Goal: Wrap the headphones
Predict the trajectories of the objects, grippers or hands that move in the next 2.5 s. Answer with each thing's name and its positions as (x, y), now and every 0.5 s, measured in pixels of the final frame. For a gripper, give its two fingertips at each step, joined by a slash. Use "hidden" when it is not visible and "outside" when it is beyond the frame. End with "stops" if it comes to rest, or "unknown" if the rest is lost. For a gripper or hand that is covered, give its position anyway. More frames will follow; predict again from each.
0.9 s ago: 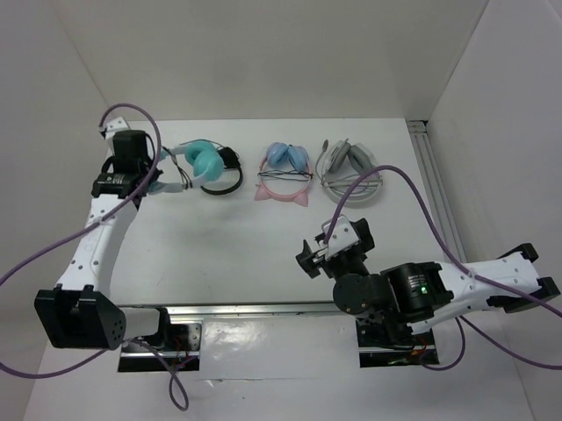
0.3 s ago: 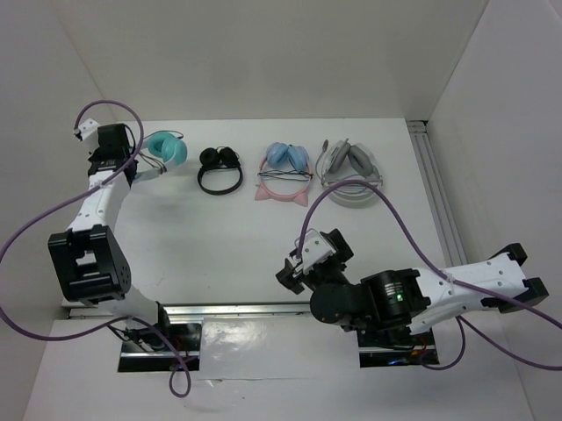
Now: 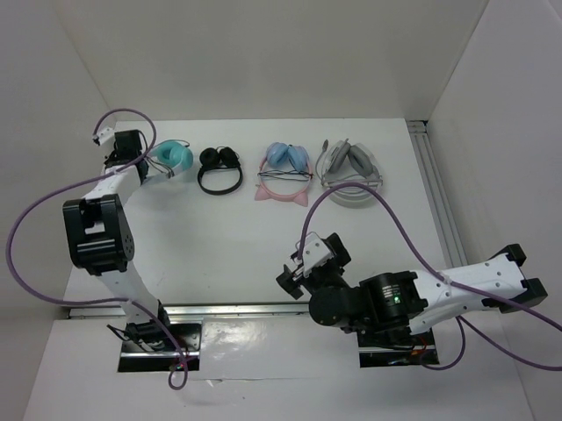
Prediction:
robot's left gripper: (127, 174)/(129, 172) (132, 176)/(134, 174) (132, 180)/(144, 169) (102, 150)/(124, 126) (146, 209)/(175, 205) (160, 236)/(187, 235)
robot's right gripper: (286, 263)/(317, 239) (285, 264)/(316, 240) (285, 266)/(316, 242) (288, 262)/(321, 239) (329, 249)/(360, 232) (334, 250)/(366, 235)

